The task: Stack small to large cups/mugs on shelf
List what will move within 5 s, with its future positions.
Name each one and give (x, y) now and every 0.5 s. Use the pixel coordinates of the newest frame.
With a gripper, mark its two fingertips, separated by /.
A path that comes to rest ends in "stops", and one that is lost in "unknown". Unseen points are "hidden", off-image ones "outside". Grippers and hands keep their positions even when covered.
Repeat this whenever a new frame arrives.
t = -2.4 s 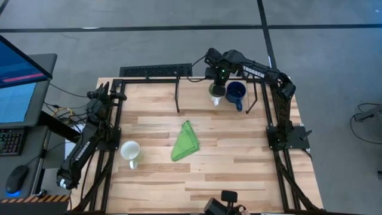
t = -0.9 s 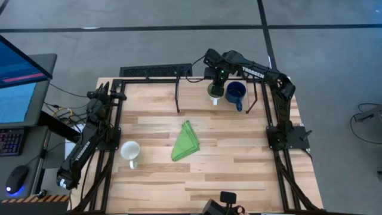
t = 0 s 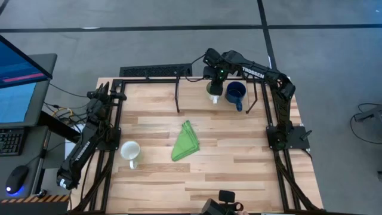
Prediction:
robot's left gripper: (109, 82)/(113, 82) (109, 82)/(113, 82) (109, 82)/(113, 82) (109, 82)/(113, 82) (109, 82)/(113, 82) (109, 82)/(113, 82) (109, 82)/(113, 82) (109, 82)/(113, 82) (110, 82)/(113, 82) (121, 81)/(124, 83) (122, 84)/(124, 87)
robot's right gripper: (214, 85)/(215, 82) (214, 85)/(215, 82) (214, 86)/(215, 81) (215, 87)/(217, 80) (214, 79)/(216, 72) (219, 72)/(222, 63) (232, 84)/(234, 74) (226, 113)/(225, 104) (227, 132)/(225, 123) (228, 136)/(226, 128) (229, 137)/(227, 128)

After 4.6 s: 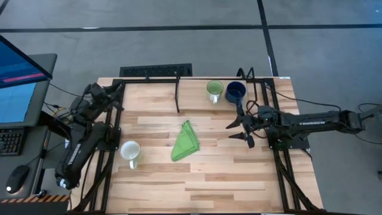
robot's left gripper: (120, 82)/(123, 84) (123, 85)/(125, 88) (126, 89)/(128, 92) (127, 90)/(129, 92) (126, 88)/(128, 91) (126, 88)/(128, 91) (129, 89)/(131, 91) (135, 101)/(137, 105) (132, 114)/(134, 118) (132, 130)/(133, 134) (128, 141)/(128, 145)
robot's right gripper: (228, 136)/(226, 128) (229, 135)/(227, 127) (229, 134)/(227, 126) (233, 131)/(230, 123) (237, 127)/(235, 119) (238, 123)/(238, 114) (238, 124)/(238, 115) (238, 124)/(238, 115) (238, 122)/(238, 113) stops

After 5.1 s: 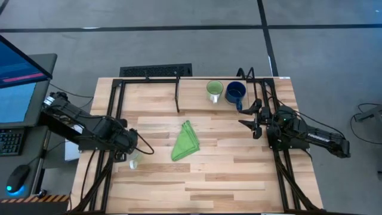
robot's left gripper: (128, 142)/(128, 146) (130, 139)/(130, 144) (134, 135)/(134, 140) (135, 134)/(135, 138) (134, 134)/(135, 140) (134, 134)/(134, 140) (133, 135)/(134, 141) (132, 135)/(133, 144) (131, 138)/(131, 148) stops

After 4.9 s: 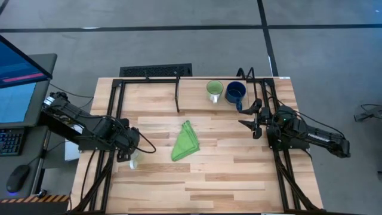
plain white mug: (131, 153) (131, 153) (131, 153) (131, 153) (131, 153) (131, 153) (131, 153) (136, 153) (139, 151) (143, 144) (152, 124)
robot's left gripper: (131, 138)/(132, 148) (133, 136)/(134, 146) (135, 137)/(136, 146) (137, 140)/(139, 149) (137, 138)/(139, 148) (137, 138)/(139, 147) (136, 139)/(138, 147) (137, 143)/(137, 144) (140, 143)/(140, 143) (145, 136)/(145, 136) (147, 111)/(147, 111)

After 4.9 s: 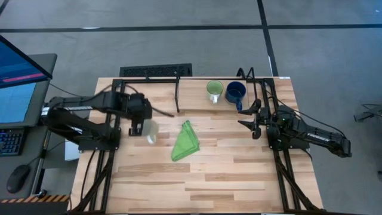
plain white mug: (149, 129) (162, 109) (172, 109) (181, 110) (190, 112) (192, 116) (194, 120) (195, 120) stops
robot's left gripper: (146, 117)/(146, 117) (158, 95)/(158, 95) (177, 83)/(177, 83) (186, 82)/(186, 82) (193, 102)/(193, 102) (196, 113)/(196, 113) (200, 113)/(200, 114) (202, 112)/(201, 113) (203, 112)/(202, 113) (204, 110)/(201, 115) (201, 105)/(198, 110)

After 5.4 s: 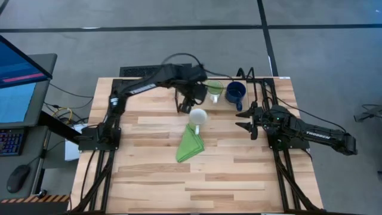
robot's left gripper: (199, 96)/(197, 102) (184, 102)/(179, 109) (163, 90)/(164, 98) (149, 101)/(150, 108) (145, 104)/(147, 110) (146, 107)/(148, 112) stops
robot's right gripper: (235, 123)/(235, 115) (235, 124)/(235, 117) (235, 129)/(235, 121) (236, 129)/(235, 121) (236, 129)/(235, 121) (240, 127)/(238, 119) (232, 123)/(230, 114) (212, 118)/(211, 109) (199, 111)/(198, 102) (196, 115)/(195, 106) (195, 108)/(196, 100)

